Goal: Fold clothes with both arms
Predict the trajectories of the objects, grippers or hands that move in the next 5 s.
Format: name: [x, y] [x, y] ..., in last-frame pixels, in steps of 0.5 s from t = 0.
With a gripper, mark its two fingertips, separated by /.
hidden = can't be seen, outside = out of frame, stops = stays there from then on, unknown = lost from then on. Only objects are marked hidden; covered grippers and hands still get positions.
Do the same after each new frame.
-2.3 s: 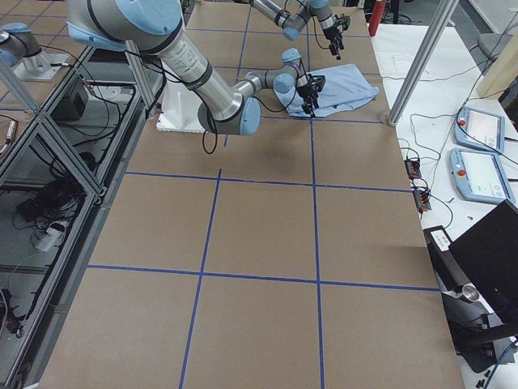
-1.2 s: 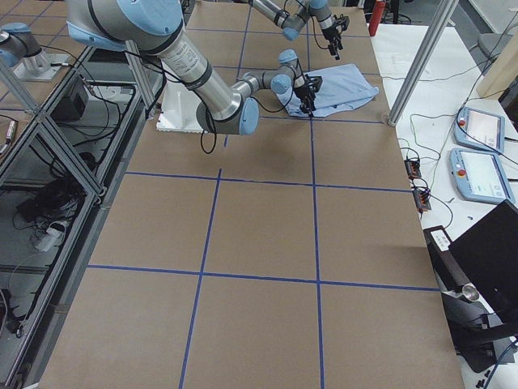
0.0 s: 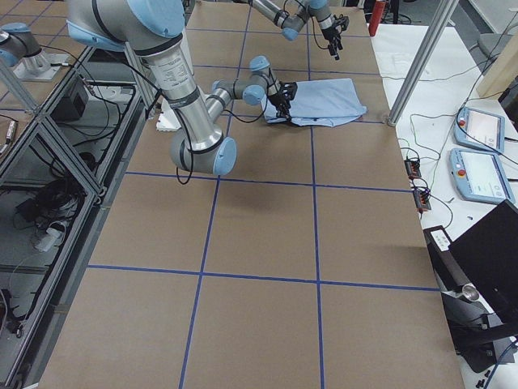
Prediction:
light blue shirt: [315, 103] [298, 115] [287, 122] stops
robot's right gripper: [288, 121]/[288, 121] [261, 133]/[261, 134] [257, 136]/[257, 139] [245, 127]/[245, 140] [236, 128]/[239, 137] [237, 129]/[240, 135] [238, 128]/[241, 134] [236, 128]/[238, 133] [237, 129]/[238, 130] [240, 123]/[240, 124] [239, 133]/[239, 133]

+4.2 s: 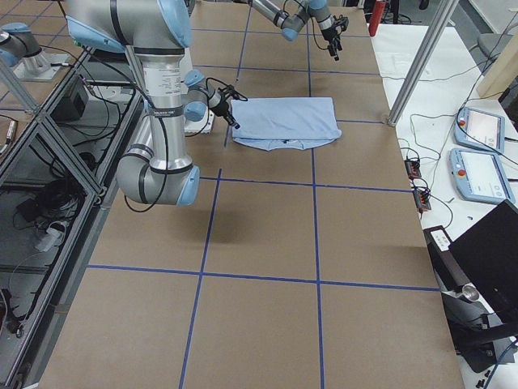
robot's left gripper: [340, 52]/[337, 61] [340, 52]/[337, 62] [340, 53]/[336, 62] [339, 53]/[336, 62] [340, 53]/[337, 62] [329, 61]/[327, 67] [287, 78]/[286, 81] [251, 90]/[251, 94] [237, 98]/[238, 102] [234, 101]/[235, 104] [234, 102]/[234, 106]
robot's right gripper: [239, 127]/[239, 128] [241, 125]/[241, 125] [237, 142]/[237, 142] [232, 149]/[232, 149] [233, 141]/[232, 146] [246, 113]/[242, 130] [253, 107]/[249, 125] [258, 109]/[254, 128] stops

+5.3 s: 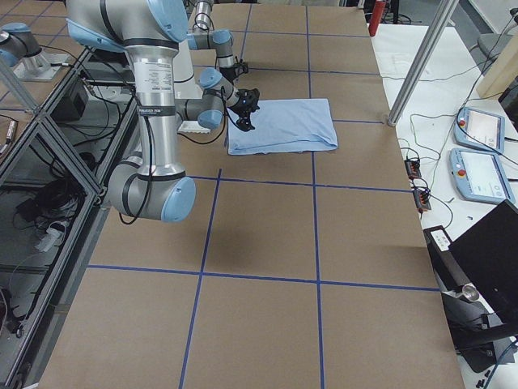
robot's left gripper: [233, 103]/[234, 106] [233, 103]/[234, 107] [233, 105]/[234, 109] [233, 107]/[234, 108] [234, 107]/[234, 107] [234, 107]/[234, 107] [234, 107]/[234, 107] [234, 107]/[234, 107] [234, 106]/[234, 107] [234, 106]/[234, 106] [231, 81]/[231, 81]
robot's right gripper: [258, 110]/[254, 129] [258, 111]/[254, 129] [258, 111]/[254, 129] [258, 113]/[254, 131] [256, 116]/[249, 131] [247, 125]/[237, 137] [240, 133]/[230, 143] [240, 134]/[231, 144] [240, 134]/[234, 140] [240, 133]/[239, 134] [240, 113]/[239, 114]

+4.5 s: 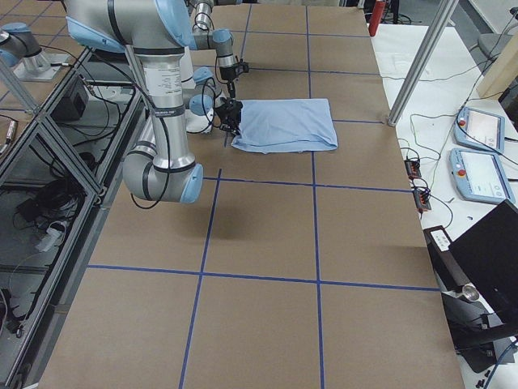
light blue shirt: [284, 126] [280, 122] [276, 119] [272, 115] [276, 116] [281, 117] [285, 118] stops
robot's left gripper: [234, 106]/[234, 106] [231, 80]/[231, 80] [229, 64]/[229, 64] [251, 69]/[251, 69] [273, 78]/[273, 78] [293, 88]/[293, 88] [299, 91]/[299, 91] [300, 88]/[301, 91] [303, 77]/[302, 85] stops
robot's right gripper: [240, 133]/[239, 134] [240, 112]/[239, 113] [235, 96]/[235, 97] [250, 98]/[249, 99] [273, 107]/[273, 108] [291, 114]/[290, 115] [296, 117]/[296, 118] [301, 113]/[296, 121] [289, 108]/[286, 121] [289, 117]/[287, 128] [310, 128]/[310, 137]

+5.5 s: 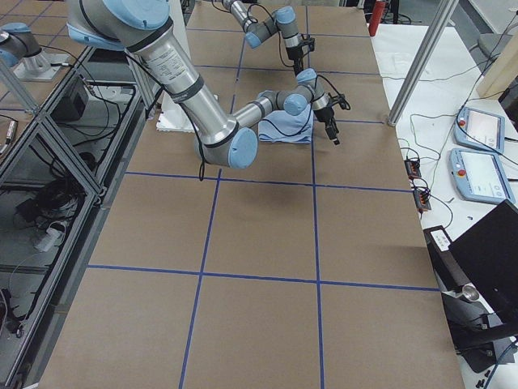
robot's left gripper: [302, 76]/[301, 84] [299, 86]/[298, 95] [298, 94]/[298, 104] [312, 90]/[312, 101] [321, 82]/[322, 93] [323, 55]/[321, 66] [320, 5]/[314, 16] outside outside outside/[281, 2] outside/[281, 3]
robot's right gripper: [337, 134]/[338, 144] [340, 122]/[341, 136] [340, 121]/[341, 135] [339, 122]/[341, 135] [338, 124]/[340, 137] [336, 133]/[339, 147] [336, 163]/[344, 182] [306, 226]/[311, 252] [276, 250]/[277, 277] stops

